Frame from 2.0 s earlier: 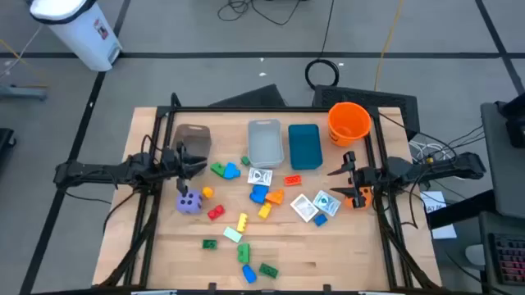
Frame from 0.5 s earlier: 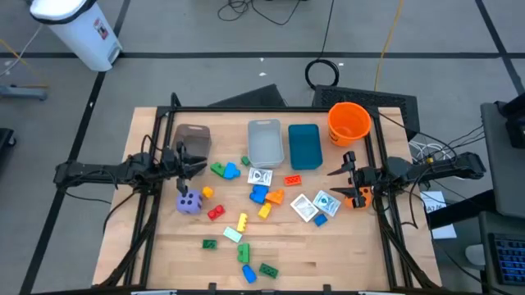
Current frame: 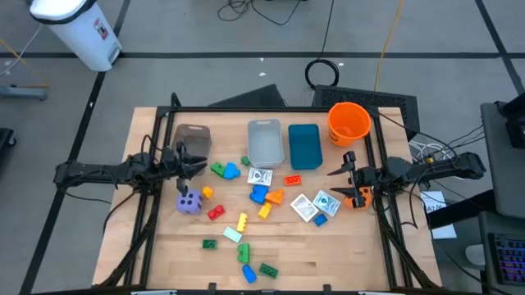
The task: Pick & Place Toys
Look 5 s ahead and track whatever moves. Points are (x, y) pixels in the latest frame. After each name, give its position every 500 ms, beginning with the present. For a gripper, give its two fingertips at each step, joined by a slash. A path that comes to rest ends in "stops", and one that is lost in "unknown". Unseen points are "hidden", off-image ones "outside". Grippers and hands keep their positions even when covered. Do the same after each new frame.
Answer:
robot's left gripper: (208, 160)/(208, 165) (208, 160)/(208, 165) (208, 160)/(208, 165) (203, 156)/(201, 159) (197, 152)/(196, 156) (212, 152)/(213, 159) (220, 147)/(223, 157) (211, 156)/(213, 170) (217, 160)/(213, 173) stops
robot's right gripper: (328, 190)/(326, 178) (336, 180)/(332, 167) (305, 159)/(307, 144) (300, 151)/(300, 138) (276, 147)/(278, 135) (270, 140)/(272, 130) (284, 135)/(286, 120) (283, 139)/(287, 126) (277, 141)/(280, 130) (282, 148)/(285, 138) (283, 155)/(286, 146)

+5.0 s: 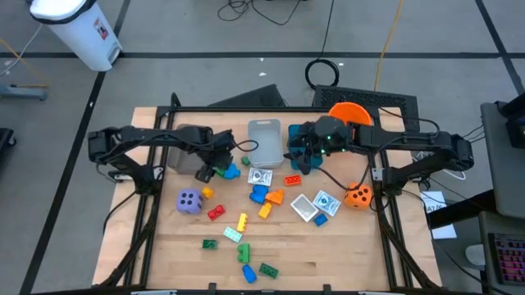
green toy block: (218, 170) (218, 170) (219, 169) (219, 169) (220, 168) (220, 167) (221, 168) (221, 168) (218, 169) (219, 161) (236, 143)
robot's left gripper: (221, 162)/(215, 173) (220, 164)/(214, 175) (218, 164)/(213, 174) (217, 166)/(214, 172) (216, 165)/(214, 171) (217, 164)/(216, 167) (218, 164)/(217, 166) (218, 165)/(218, 165) (215, 166)/(215, 166) (217, 157)/(217, 158) (234, 138)/(234, 138)
robot's right gripper: (283, 155)/(286, 146) (283, 156)/(287, 148) (283, 156)/(287, 148) (283, 156)/(287, 148) (283, 156)/(287, 148) (283, 156)/(287, 147) (283, 156)/(287, 147) (283, 156)/(287, 147) (283, 156)/(287, 147) (282, 150)/(286, 141) (279, 144)/(283, 135)

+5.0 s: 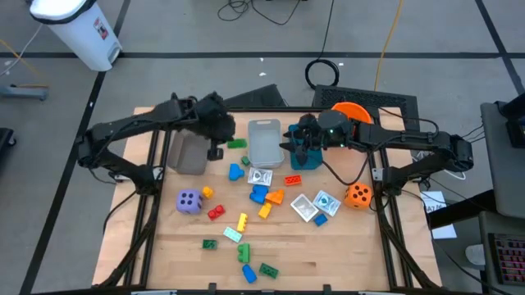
green toy block: (236, 143) (244, 140) (254, 150) (259, 152) (263, 152) (266, 151) (266, 151) (269, 145) (279, 128) (286, 116) hidden
robot's left gripper: (234, 138)/(234, 138) (242, 137)/(242, 137) (251, 147)/(251, 147) (256, 151)/(256, 151) (260, 148)/(260, 148) (261, 148)/(261, 148) (262, 147)/(262, 148) (262, 121)/(262, 129) (223, 91)/(226, 100) (233, 118)/(235, 124) (245, 133)/(246, 139)
robot's right gripper: (279, 144)/(283, 135) (271, 144)/(273, 134) (267, 151)/(268, 140) (266, 154)/(266, 142) (266, 158)/(267, 146) (266, 156)/(266, 147) (266, 155)/(266, 148) (267, 151)/(268, 144) (284, 129)/(285, 123) (278, 118)/(280, 112) (266, 138)/(268, 133)

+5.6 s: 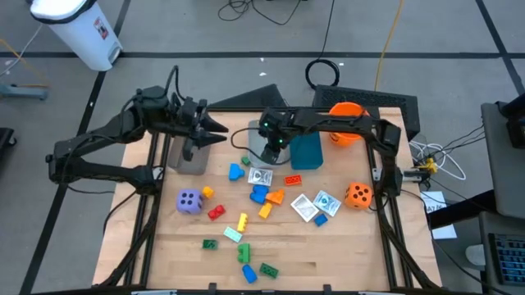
robot's left gripper: (229, 131)/(227, 139) (233, 132)/(232, 140) (235, 133)/(234, 140) (235, 133)/(234, 140) (235, 133)/(234, 140) (235, 133)/(233, 140) (235, 133)/(234, 140) (235, 133)/(234, 140) (221, 118)/(220, 126) (192, 126)/(191, 134) (191, 159)/(191, 165)
robot's right gripper: (267, 153)/(270, 148) (271, 154)/(274, 149) (271, 155)/(273, 150) (270, 154)/(273, 148) (271, 152)/(273, 147) (271, 152)/(273, 147) (271, 159)/(273, 153) (270, 158)/(273, 149) (255, 132)/(259, 122) (260, 127)/(264, 118) (281, 149)/(284, 139)

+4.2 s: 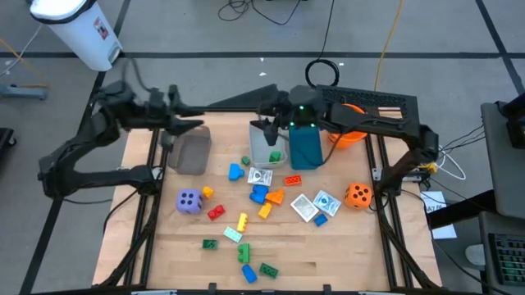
robot's left gripper: (202, 114)/(201, 122) (190, 141)/(190, 148) (192, 170)/(193, 174) (203, 179)/(205, 183) (212, 191)/(217, 195) (205, 187)/(210, 191) (203, 184)/(208, 189) (203, 185)/(209, 190) (201, 187)/(210, 196) (202, 189)/(210, 198) (207, 191)/(212, 195)
robot's right gripper: (251, 122)/(255, 113) (272, 132)/(276, 123) (280, 161)/(283, 150) (297, 198)/(298, 187) stops

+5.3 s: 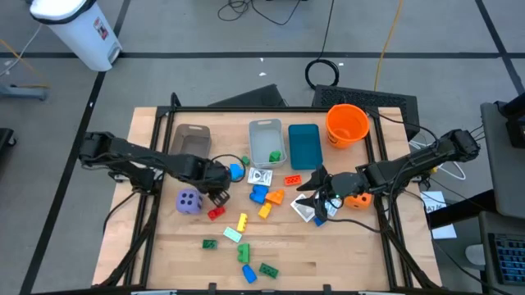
yellow toy block: hidden (240, 174) (257, 174) (267, 174) (267, 175) (267, 175) (270, 162) (267, 152) (262, 147) (269, 146) (276, 147)
robot's left gripper: (213, 187)/(218, 192) (241, 171)/(244, 176) (261, 169)/(262, 174) (268, 173)/(269, 178) (268, 173)/(269, 179) (269, 171)/(270, 179) (259, 150)/(257, 159) (232, 121)/(230, 133) (224, 113)/(224, 126) (219, 111)/(219, 124) (218, 107)/(219, 120)
robot's right gripper: (296, 201)/(297, 191) (287, 193)/(287, 182) (276, 189)/(275, 178) (273, 188)/(272, 178) (272, 180)/(272, 177) (272, 179)/(272, 179) (275, 166)/(275, 166) (270, 154)/(270, 154) (264, 151)/(264, 151) (276, 146)/(276, 146) (280, 146)/(280, 146)

